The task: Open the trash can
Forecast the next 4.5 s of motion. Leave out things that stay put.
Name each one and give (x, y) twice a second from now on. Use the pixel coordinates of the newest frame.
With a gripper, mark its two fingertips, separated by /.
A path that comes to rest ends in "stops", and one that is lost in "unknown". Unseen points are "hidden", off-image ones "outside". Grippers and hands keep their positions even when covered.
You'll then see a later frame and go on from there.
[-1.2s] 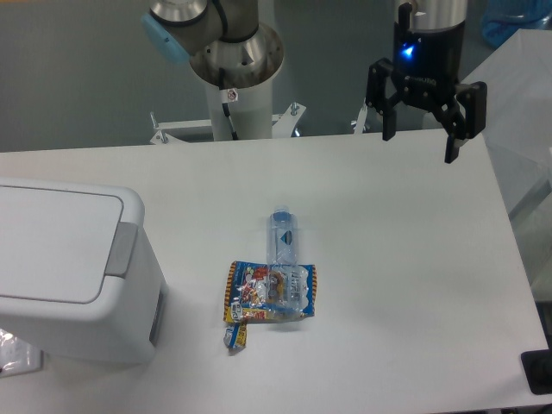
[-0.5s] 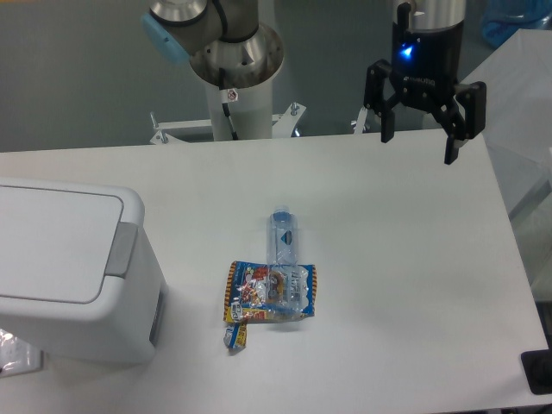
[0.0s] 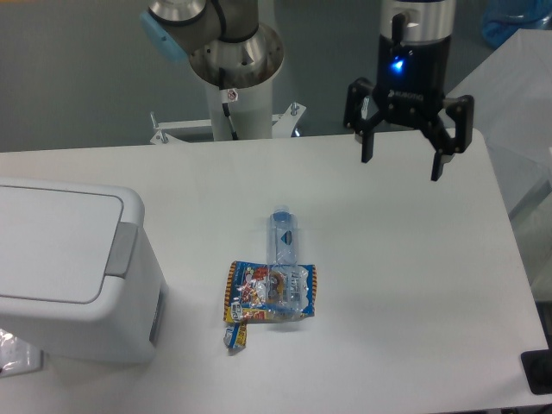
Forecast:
gripper: (435, 176)/(370, 161) (385, 229)/(318, 214) (301, 258)/(235, 243) (247, 272)/(178, 263) (224, 270)/(155, 261) (203, 270)/(134, 260) (197, 270)/(128, 259) stops

